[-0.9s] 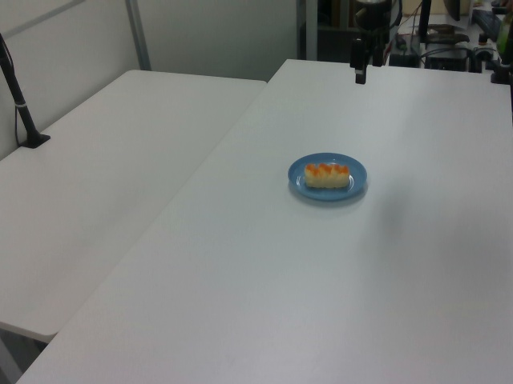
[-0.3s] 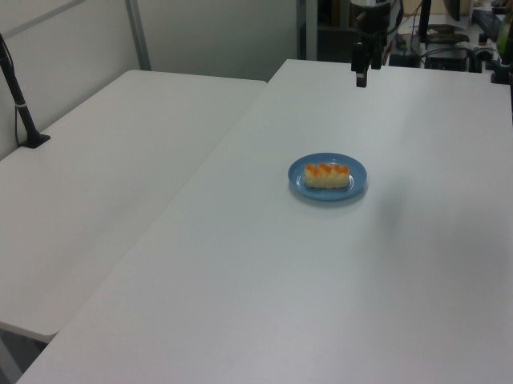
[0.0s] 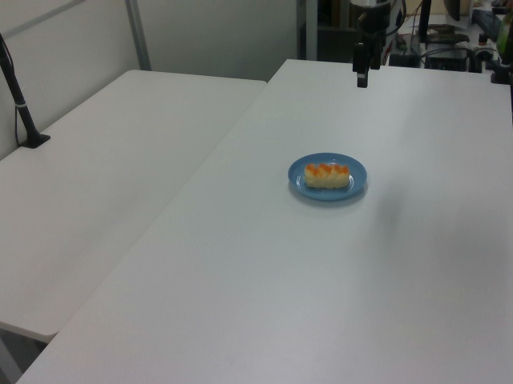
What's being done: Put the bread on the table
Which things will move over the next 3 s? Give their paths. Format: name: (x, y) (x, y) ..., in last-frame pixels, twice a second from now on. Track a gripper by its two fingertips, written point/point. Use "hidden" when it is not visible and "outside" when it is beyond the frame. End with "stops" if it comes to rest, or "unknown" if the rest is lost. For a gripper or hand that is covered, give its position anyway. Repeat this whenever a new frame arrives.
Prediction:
bread loaf: (327, 176) (327, 176) (327, 176) (327, 176) (323, 168) (344, 120) (359, 124)
gripper: (374, 71)/(363, 88) (350, 102)/(345, 120) (335, 152)/(329, 172) (330, 169)/(325, 189) (325, 164)/(322, 174) (349, 113)/(346, 123) (362, 120)/(359, 130)

